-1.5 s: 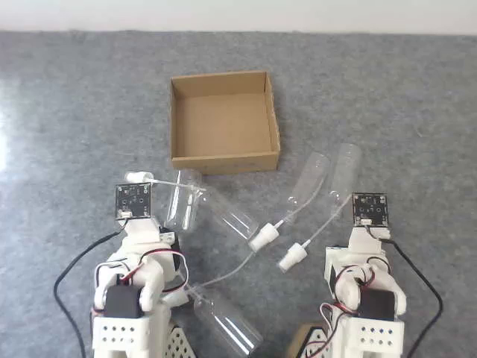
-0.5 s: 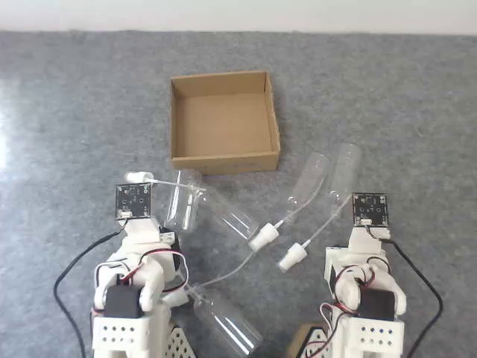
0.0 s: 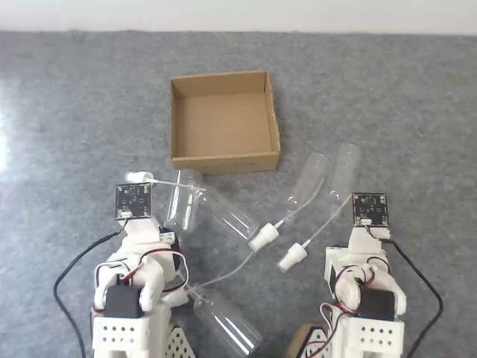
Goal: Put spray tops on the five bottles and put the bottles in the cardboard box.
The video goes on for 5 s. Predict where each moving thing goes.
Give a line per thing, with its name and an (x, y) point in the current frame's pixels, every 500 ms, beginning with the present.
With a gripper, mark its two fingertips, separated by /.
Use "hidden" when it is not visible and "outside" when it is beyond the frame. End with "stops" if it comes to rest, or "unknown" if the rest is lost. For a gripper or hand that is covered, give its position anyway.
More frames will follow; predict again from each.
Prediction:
right gripper: (347, 251)/(353, 251) (347, 251)/(353, 251) (347, 251)/(353, 251) (347, 251)/(353, 251) (347, 250)/(353, 250) (346, 234)/(352, 234) (355, 212)/(360, 214) (367, 203)/(374, 205) (381, 204)/(390, 205) (381, 203)/(391, 203) (375, 211)/(384, 211)

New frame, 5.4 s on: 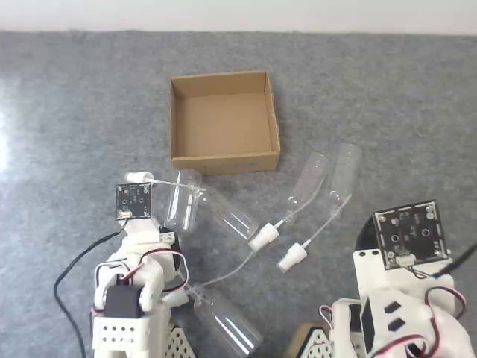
clear plastic bottle: (344, 177) (344, 177) (344, 177) (344, 177) (344, 177) (344, 177) (344, 177) (344, 177) (344, 177) (345, 177) (360, 177)
right gripper: (374, 216)/(383, 216) (374, 216)/(383, 216) (374, 216)/(383, 216) (374, 216)/(383, 216) (344, 197)/(370, 193) (333, 174)/(366, 168) (329, 160)/(362, 157) (328, 158)/(360, 157) (329, 158)/(358, 158) (329, 160)/(359, 161) (350, 159)/(377, 168)

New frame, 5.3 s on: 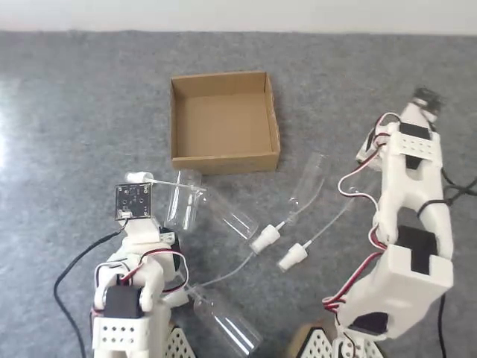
clear plastic bottle: (370, 177) (391, 182) (404, 198) (404, 209) (402, 211) (400, 209) stops
right gripper: (362, 159)/(388, 172) (389, 164)/(410, 184) (405, 182)/(423, 206) (414, 193)/(433, 225) (416, 188)/(439, 219) (410, 174)/(435, 202) (402, 178)/(428, 192) (397, 195)/(423, 186) (391, 211)/(415, 183) (380, 224)/(397, 192) (377, 230)/(389, 197)

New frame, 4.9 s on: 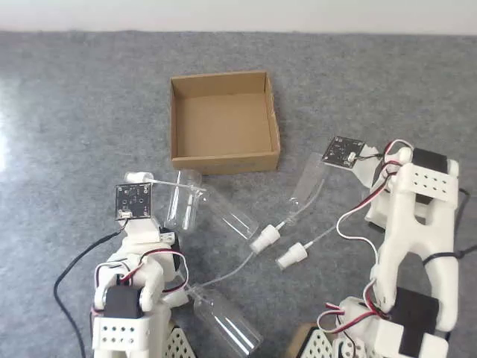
clear plastic bottle: (399, 208) (396, 214) (391, 221) (384, 224) (380, 226) (380, 228) (379, 229) (379, 229) (380, 231) (380, 220) (379, 201)
white spray top with tube: (311, 243) (308, 246) (305, 248) stops
right gripper: (378, 229)/(391, 197) (376, 231)/(390, 201) (374, 232)/(390, 205) (363, 231)/(381, 205) (356, 231)/(374, 206) (356, 232)/(372, 206) (356, 233)/(371, 206) (355, 232)/(370, 207) (354, 230)/(370, 208) (352, 221)/(372, 199) (350, 207)/(373, 183)

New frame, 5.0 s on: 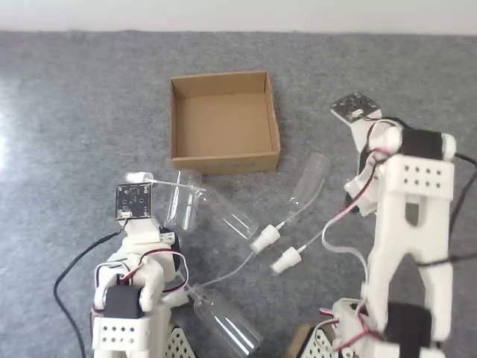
clear plastic bottle: (379, 201) (351, 182) (324, 163) (316, 164) (309, 165) (307, 170) (310, 177) (311, 179) stops
left gripper: (153, 238)/(158, 238) (153, 238)/(158, 238) (153, 238)/(158, 238) (153, 238)/(158, 238) (153, 238)/(158, 238) (153, 238)/(158, 238) (153, 237)/(158, 237) (152, 232)/(157, 232) (144, 220)/(150, 219) (124, 201)/(130, 200) (105, 189)/(122, 187)
right gripper: (350, 207)/(373, 183) (324, 189)/(353, 172) (299, 170)/(333, 161) (292, 163)/(327, 157) (286, 159)/(322, 154) (284, 163)/(320, 158) (286, 167)/(321, 161) (287, 165)/(323, 159) (288, 165)/(325, 159) stops

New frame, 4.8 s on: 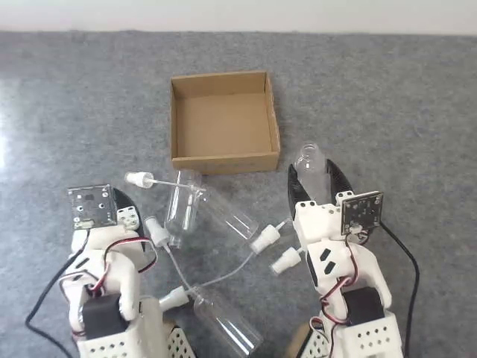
white spray top with tube: (156, 181) (156, 181) (156, 181) (156, 181) (156, 181) (156, 181) (156, 182) (153, 184) (141, 191) (127, 195) (124, 196)
left gripper: (108, 189)/(114, 188) (101, 189)/(135, 185) (101, 192)/(136, 189) (111, 198)/(144, 191) (124, 197)/(157, 187) (133, 192)/(163, 178) (138, 189)/(164, 175) (136, 189)/(159, 179) (121, 190)/(141, 181) (98, 184)/(116, 176) (88, 185)/(105, 177)

